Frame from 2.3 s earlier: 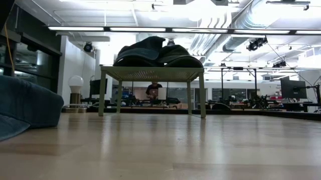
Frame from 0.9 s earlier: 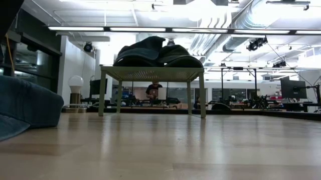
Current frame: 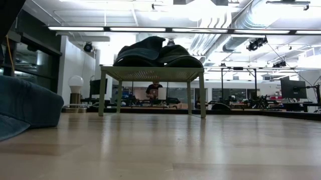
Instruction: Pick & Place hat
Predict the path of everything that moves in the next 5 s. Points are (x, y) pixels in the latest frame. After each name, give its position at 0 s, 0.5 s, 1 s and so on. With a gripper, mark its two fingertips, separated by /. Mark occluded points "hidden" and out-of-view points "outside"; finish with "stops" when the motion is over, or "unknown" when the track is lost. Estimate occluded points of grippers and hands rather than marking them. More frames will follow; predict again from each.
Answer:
dark green cap: hidden hidden hidden hidden hidden (182, 12) (175, 22) (176, 29) (175, 35) (175, 37) (175, 40)
robot's left gripper: outside outside outside outside outside (142, 5)/(146, 5) (140, 14)/(143, 14) (135, 18)/(138, 18) stops
robot's right gripper: outside outside outside outside outside (195, 4)/(195, 4) (187, 19)/(187, 19) (186, 24)/(186, 24) (187, 31)/(188, 31) (187, 37)/(187, 37) (188, 38)/(189, 39)

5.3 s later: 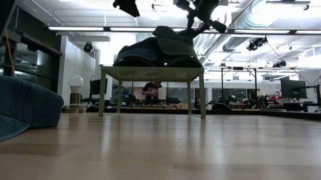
robot's left gripper: (136, 18)/(138, 17) (136, 18)/(138, 17) (137, 17)/(139, 15) (137, 17)/(139, 15) (130, 5)/(133, 3) outside (133, 4)/(137, 2) (143, 29)/(146, 27) (145, 31)/(148, 30) (145, 31)/(148, 29) (143, 30)/(146, 28)
robot's right gripper: (186, 37)/(189, 39) (182, 35)/(190, 40) (180, 32)/(188, 37) (185, 24)/(192, 29) outside outside/(192, 5) (180, 27)/(180, 27) (173, 41)/(173, 41) (170, 53)/(170, 53) (173, 40)/(173, 40) (186, 15)/(186, 16)

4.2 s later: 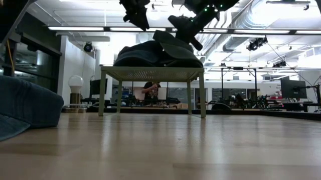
blue denim cap: (20, 107) (20, 107) (20, 107) (20, 107) (20, 107) (20, 107) (20, 107) (20, 107) (20, 106) (21, 104) (41, 66)
robot's left gripper: (145, 31)/(148, 30) (145, 31)/(148, 29) (140, 28)/(143, 26) (146, 17)/(149, 14) (139, 2)/outside outside outside/(23, 10) outside/(2, 66) outside/(5, 109) outside outside
robot's right gripper: (170, 50)/(170, 50) (176, 32)/(176, 32) (198, 8)/(200, 12) outside/(233, 3) outside/(241, 5) outside outside outside outside stops

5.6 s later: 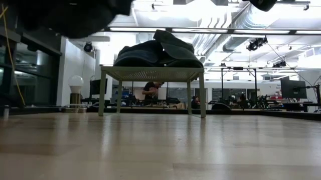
blue denim cap: (71, 11) (98, 16) (122, 14) (130, 20) (135, 25) (139, 31) (141, 39) (141, 42) stops
robot's left gripper: outside (125, 10)/(126, 9) (141, 2)/(141, 2) (138, 19)/(138, 19) (142, 23)/(142, 23) (148, 26)/(148, 26) (149, 36)/(150, 36) (149, 43)/(150, 43) (146, 44)/(155, 41) (146, 37)/(155, 33) (142, 18)/(151, 12)
robot's right gripper: outside outside outside/(240, 1) outside/(237, 3) outside/(236, 4) outside/(235, 6) outside/(235, 6) outside/(235, 7) outside/(236, 6) outside/(236, 5) outside/(240, 1)

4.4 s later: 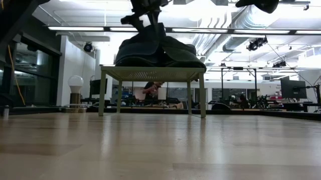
robot's left gripper: (145, 40)/(155, 36) (142, 23)/(151, 18) (140, 3)/outside (139, 5)/(148, 0) (158, 13)/(168, 1) (132, 25)/(136, 9) (107, 41)/(108, 25) (92, 40)/(91, 25) (88, 40)/(88, 27) (89, 31)/(87, 19) (89, 32)/(85, 19)
robot's right gripper: outside/(236, 5) outside/(238, 4) outside outside/(265, 5) (267, 5)/(263, 16) (267, 4)/(262, 14) (263, 2)/(260, 13) outside/(251, 5) (253, 7)/(248, 17) (257, 8)/(252, 18) (255, 22)/(251, 31)

